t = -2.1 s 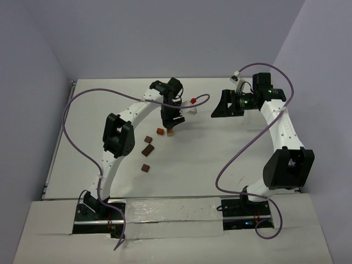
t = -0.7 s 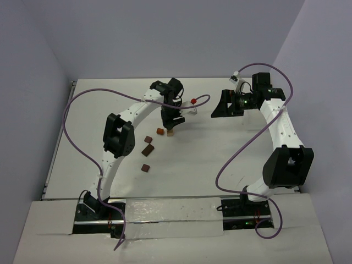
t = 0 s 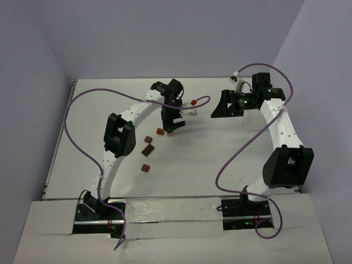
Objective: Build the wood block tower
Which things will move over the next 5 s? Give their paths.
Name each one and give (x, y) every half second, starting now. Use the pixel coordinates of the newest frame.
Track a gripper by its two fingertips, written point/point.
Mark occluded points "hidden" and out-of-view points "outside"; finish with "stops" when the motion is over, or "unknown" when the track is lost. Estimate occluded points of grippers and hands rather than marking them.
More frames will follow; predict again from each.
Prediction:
long dark brown block: (147, 150) (147, 150) (147, 150) (147, 150) (147, 150) (147, 150) (147, 150) (147, 150) (150, 150) (162, 135) (172, 121)
robot's left gripper: (168, 119)/(170, 133) (168, 118)/(169, 132) (163, 111)/(165, 126) (125, 93)/(137, 108) (87, 98)/(106, 99) (93, 101)/(109, 102) (98, 103)/(113, 105) (98, 103)/(113, 105) (99, 103)/(114, 105) (104, 101)/(117, 106) (107, 99)/(119, 105)
robot's right gripper: (212, 116)/(223, 116) (212, 116)/(223, 116) (212, 116)/(223, 116) (211, 116)/(224, 112) (161, 147)/(173, 135) (140, 155)/(152, 143) (145, 158)/(155, 146) (143, 157)/(153, 144) (147, 154)/(154, 144) (157, 142)/(160, 131) (175, 127)/(175, 115)

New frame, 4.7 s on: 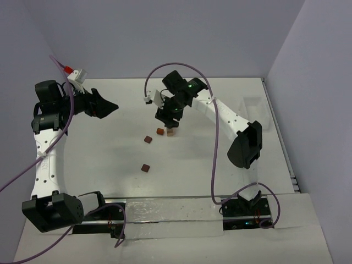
robot's left gripper: (106, 100)/(118, 105) (109, 99)/(120, 105) (110, 95)/(122, 100) stops
robot's right gripper: (168, 128)/(171, 116) (177, 126)/(176, 115) (173, 125)/(172, 114) (173, 127)/(172, 116) stops

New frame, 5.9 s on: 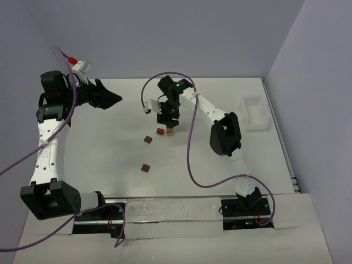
robot's right gripper: (170, 128)/(169, 117) (169, 128)/(168, 117) (170, 129)/(168, 118) (170, 129)/(168, 117) (170, 129)/(168, 117) (170, 128)/(169, 117) (171, 129)/(169, 118) (171, 129)/(169, 118) (172, 131)/(169, 116) (171, 128)/(169, 112) (182, 105)/(186, 85)

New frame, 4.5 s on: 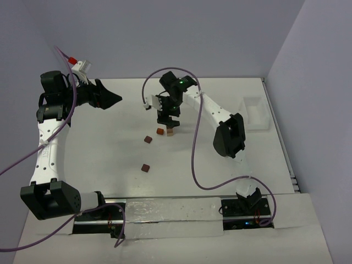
robot's left gripper: (110, 92)/(121, 97) (105, 94)/(119, 99) (130, 120)/(142, 124) (140, 132)/(151, 135) (145, 139)/(154, 142) (147, 139)/(151, 140) (147, 114)/(152, 114) (164, 123)/(169, 123) (166, 122)/(172, 123) (168, 121)/(174, 121) (167, 117)/(173, 117)
robot's right gripper: (171, 128)/(169, 112) (182, 105)/(186, 85) (203, 113)/(215, 102) (206, 107)/(219, 97) stops

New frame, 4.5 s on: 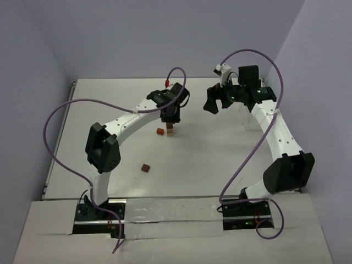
robot's left gripper: (168, 121)/(174, 121) (167, 117)/(173, 117) (164, 120)/(170, 119) (165, 120)/(171, 119) (166, 120)/(171, 119) (166, 122)/(171, 121) (166, 122)/(171, 122) (166, 120)/(172, 120) (166, 121)/(172, 120) (160, 121)/(177, 119) (140, 93)/(156, 88)
robot's right gripper: (204, 107)/(217, 98) (204, 107)/(216, 97) (204, 107)/(216, 97) (203, 106)/(216, 97) (203, 107)/(216, 97) (203, 107)/(215, 97) (203, 107)/(215, 98) (202, 107)/(215, 98) (202, 107)/(215, 98) (202, 107)/(214, 97) (197, 110)/(208, 99)

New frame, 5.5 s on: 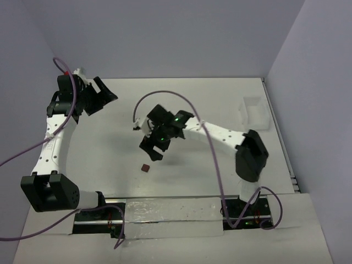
small reddish-brown square block: (145, 168) (145, 168) (145, 168) (145, 168) hidden hidden hidden (171, 117) stops
robot's left gripper: (103, 106)/(117, 97) (99, 105)/(113, 95) (99, 106)/(112, 96) (99, 106)/(111, 96) (99, 107)/(112, 96) (96, 103)/(110, 92) stops
robot's right gripper: (153, 160)/(158, 146) (140, 169)/(147, 156) (141, 172)/(147, 162) (143, 170)/(146, 165) (144, 170)/(147, 165) (150, 130)/(156, 127) (169, 110)/(176, 109) (169, 118)/(175, 117) (167, 117)/(174, 116) stops

